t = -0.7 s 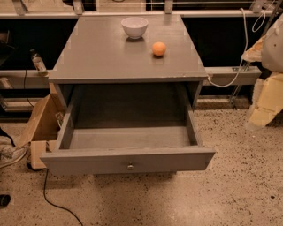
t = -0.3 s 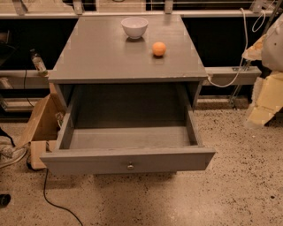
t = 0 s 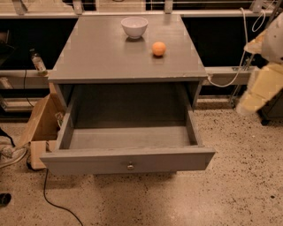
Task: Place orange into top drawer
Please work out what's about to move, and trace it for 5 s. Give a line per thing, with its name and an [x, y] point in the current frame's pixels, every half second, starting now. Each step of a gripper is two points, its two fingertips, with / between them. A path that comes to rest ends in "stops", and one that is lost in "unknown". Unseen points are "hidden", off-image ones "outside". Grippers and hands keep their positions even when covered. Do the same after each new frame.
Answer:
robot gripper with yellow fingers: [241, 112]/[245, 49] [228, 100]/[238, 44] [214, 89]/[231, 40] [199, 78]/[221, 37] [184, 68]/[205, 37] [168, 59]/[190, 37] [158, 55]/[179, 36] [150, 53]/[170, 35] [142, 52]/[161, 34] [144, 53]/[159, 37] [154, 51]/[164, 41]

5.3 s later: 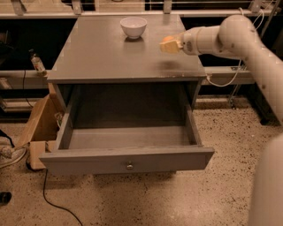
orange: [169, 43] [168, 41] [166, 41] [155, 64] [147, 87] [144, 102] [145, 112] [145, 121] [147, 124] [154, 121] [161, 119]
robot gripper with yellow fingers: [161, 47]/[168, 38] [160, 46]/[168, 34] [158, 47]/[166, 34] [147, 70]/[153, 57] [140, 94]/[145, 80] [138, 110]/[141, 96] [138, 118]/[143, 105] [139, 126]/[144, 115] [140, 128]/[146, 118] [146, 132]/[159, 113] [152, 136]/[171, 108]

